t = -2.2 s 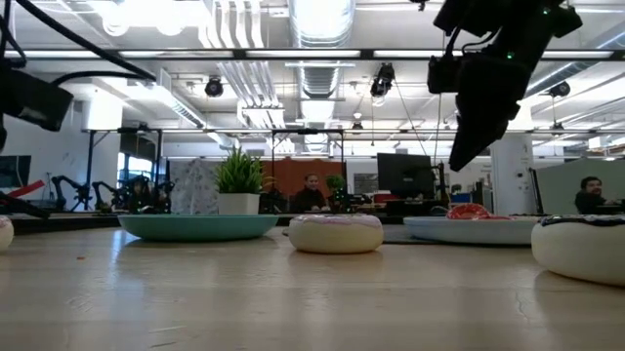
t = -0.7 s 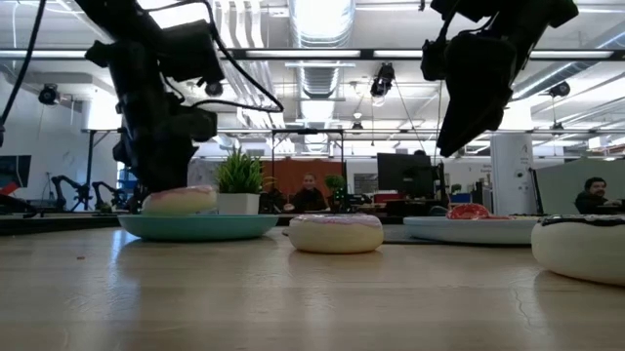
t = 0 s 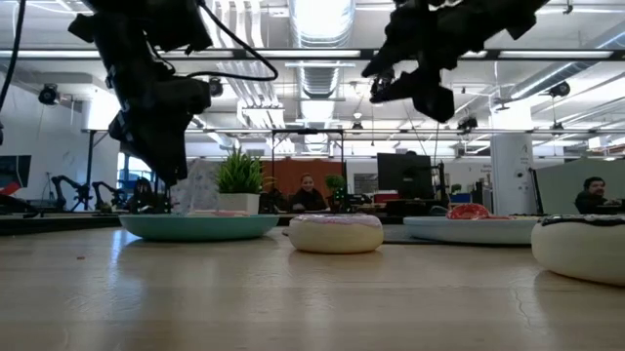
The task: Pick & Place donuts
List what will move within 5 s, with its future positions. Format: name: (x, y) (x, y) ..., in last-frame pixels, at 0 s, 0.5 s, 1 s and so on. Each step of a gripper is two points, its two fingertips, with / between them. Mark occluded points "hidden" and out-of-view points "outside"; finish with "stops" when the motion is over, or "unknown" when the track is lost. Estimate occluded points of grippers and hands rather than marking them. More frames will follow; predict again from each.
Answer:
lilac frosted donut: (336, 234) (336, 234) (333, 230) (329, 217) (245, 158) (205, 178) (185, 207) stops
robot's left gripper: (177, 179)/(186, 174) (165, 129)/(170, 115) (118, 117)/(123, 100) (99, 121)/(103, 106) (76, 98)/(82, 76) (46, 79)/(52, 52) (45, 81)/(52, 58) (55, 81)/(62, 59) (60, 80)/(66, 59) (58, 82)/(63, 61) (55, 83)/(61, 63)
robot's right gripper: (363, 77)/(370, 99) (354, 164)/(356, 177) (332, 225)/(333, 228) (325, 218)/(325, 218) (246, 144)/(246, 145) (189, 168)/(189, 168) (191, 174)/(203, 177) (237, 124)/(241, 135) (393, 68)/(372, 87) (579, 130)/(522, 145) (607, 192)/(541, 200)

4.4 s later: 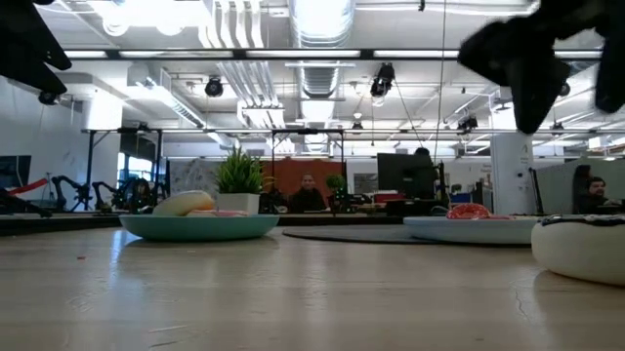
chocolate frosted donut: (596, 250) (596, 250) (596, 250) (593, 252) (483, 227) (233, 167) (189, 188) (186, 197) stops
robot's left gripper: (58, 81)/(64, 61) (55, 83)/(61, 63) (56, 84)/(62, 63) (57, 84)/(63, 64) (54, 86)/(60, 66) (51, 85)/(58, 65) (46, 85)/(51, 65) (48, 88)/(53, 70) (63, 82)/(68, 63) (78, 81)/(86, 63) (85, 73)/(93, 51)
robot's right gripper: (590, 113)/(522, 131) (609, 182)/(543, 191) (601, 221)/(533, 225) (596, 263)/(536, 264) (461, 231)/(452, 233) (226, 166)/(227, 167) (193, 179)/(198, 179) (192, 175)/(207, 175) (218, 160)/(229, 163) (252, 95)/(260, 107) (407, 2)/(411, 20)

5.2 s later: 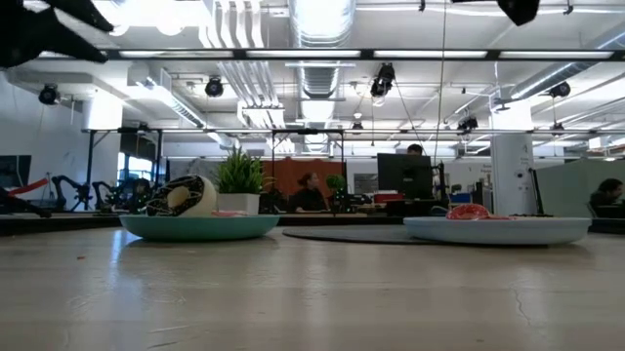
robot's left gripper: (102, 52)/(108, 27) outside outside outside (137, 30)/(124, 2) (132, 19)/outside (152, 32)/(135, 15) (157, 90)/(145, 80) (156, 97)/(145, 87) stops
robot's right gripper: outside outside (485, 22)/(472, 55) (495, 47)/(482, 78) (498, 77)/(485, 104) (498, 77)/(485, 104) (498, 77)/(485, 104) (498, 77)/(485, 104) (498, 77)/(485, 104) (498, 77)/(485, 104) (534, 10)/(501, 43)

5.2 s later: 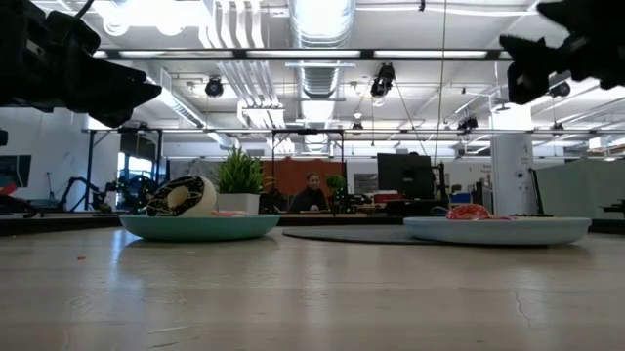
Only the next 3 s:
robot's right gripper: (537, 5)/(502, 34) (530, 40)/(502, 62) (534, 57)/(504, 75) (532, 65)/(502, 82) stops

